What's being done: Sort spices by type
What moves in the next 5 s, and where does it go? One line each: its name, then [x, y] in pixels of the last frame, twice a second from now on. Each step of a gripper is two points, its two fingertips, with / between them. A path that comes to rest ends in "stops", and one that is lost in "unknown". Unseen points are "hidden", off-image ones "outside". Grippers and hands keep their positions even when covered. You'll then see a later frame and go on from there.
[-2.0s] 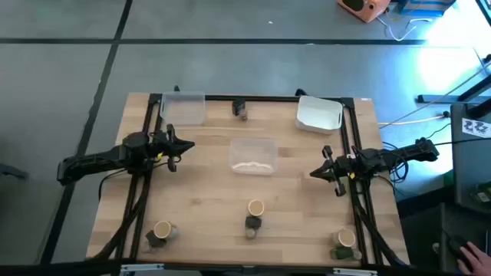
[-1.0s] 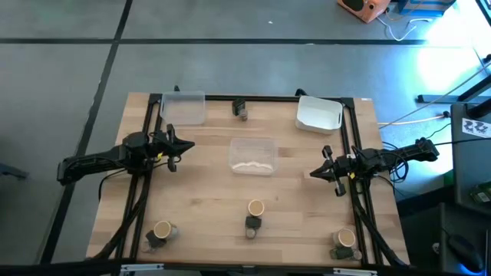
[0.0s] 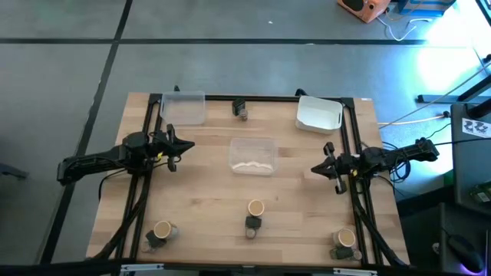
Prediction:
spice jar with tan lid: [255, 209] [255, 209] [255, 209] [255, 209] [255, 209] [255, 209] [255, 209] [256, 209] [253, 206] [257, 187] [261, 165]
robot's right gripper: [311, 171]/[311, 170] [306, 164]/[306, 164] [284, 167]/[284, 166] [260, 196]/[257, 184] [256, 213]/[251, 192] [256, 216]/[251, 194] [253, 219]/[249, 198] [253, 216]/[250, 200] [249, 214]/[247, 199] [251, 198]/[251, 182] [256, 164]/[259, 149]

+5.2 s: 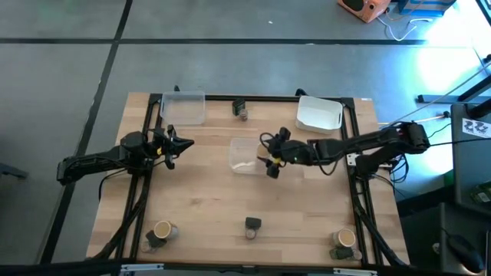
robot's left gripper: [194, 142]/[194, 142] [194, 142]/[194, 142] [194, 142]/[194, 142] [194, 142]/[194, 142] [191, 134]/[190, 146] [193, 140]/[189, 156] [212, 164]/[207, 181] [209, 194]/[204, 213] [186, 218]/[185, 235] [166, 217]/[169, 232] [164, 220]/[166, 236]
robot's right gripper: [257, 155]/[262, 142] [259, 151]/[265, 139] [257, 155]/[264, 141] [259, 156]/[266, 139] [264, 169]/[268, 150] [266, 182]/[267, 162] [265, 184]/[266, 164] [262, 186]/[264, 166] [258, 187]/[259, 168] stops

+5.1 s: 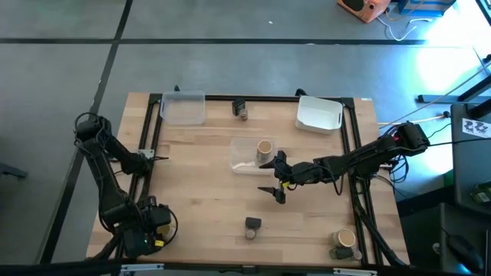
spice jar with tan lid: [166, 230] [166, 230] [166, 230] [166, 231] [166, 232] [167, 232] [173, 227] [181, 219] hidden [229, 159] [237, 151]
robot's left gripper: [164, 220]/[166, 236] [164, 221]/[166, 236] [164, 220]/[166, 236] [163, 218]/[165, 239] [165, 217]/[167, 240] [166, 218]/[168, 240] [166, 219]/[171, 235] [176, 213]/[180, 226] [197, 196]/[200, 209] [218, 162]/[221, 176] [233, 140]/[238, 153]

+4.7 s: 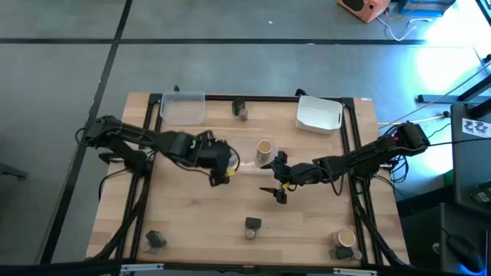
spice jar with tan lid: [229, 159] [242, 145] [242, 149] hidden hidden [239, 150] stops
robot's left gripper: [223, 150]/[228, 164] [236, 137]/[241, 149] [236, 140]/[241, 152] [237, 143]/[241, 155] [237, 138]/[242, 152] [230, 150]/[235, 166] [232, 183]/[233, 202] [242, 198]/[241, 216] [251, 209]/[249, 227] [254, 210]/[252, 227] [253, 210]/[252, 218]

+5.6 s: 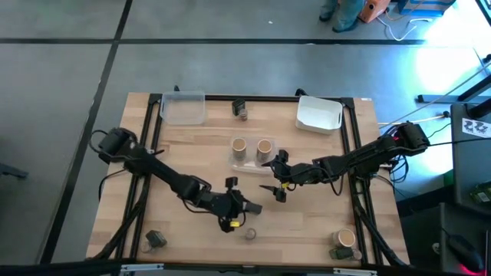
dark rectangular spice tin: [254, 208] [232, 172] [210, 136] [189, 100] hidden hidden hidden hidden hidden [196, 110] [196, 110]
robot's left gripper: [249, 202]/[249, 208] [225, 168]/[227, 175] [195, 126]/[200, 131] [181, 102]/[188, 104] [190, 92]/[196, 94] [194, 97]/[199, 98] [195, 101]/[201, 102] [194, 100]/[202, 102] [196, 96]/[205, 100] [220, 95]/[228, 100] [233, 97]/[240, 102]
robot's right gripper: [259, 185]/[262, 166] [260, 185]/[262, 166] [260, 185]/[262, 166] [260, 185]/[261, 165] [269, 183]/[269, 163] [273, 179]/[274, 161] stops

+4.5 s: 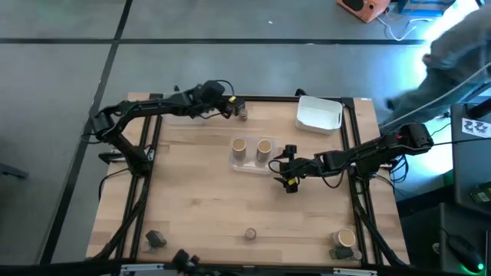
dark rectangular spice tin: [239, 107] [239, 107] [239, 107] [239, 107] [238, 106] [233, 104] [213, 98] hidden hidden hidden hidden
robot's left gripper: [220, 95]/[228, 100] [233, 97]/[240, 102] [235, 97]/[241, 103] [236, 103]/[241, 109] [238, 103]/[241, 106] [233, 94]/[237, 97] [206, 83]/[211, 87] [183, 89]/[189, 91] [182, 97]/[188, 98] [182, 104]/[188, 105] [181, 104]/[189, 106]

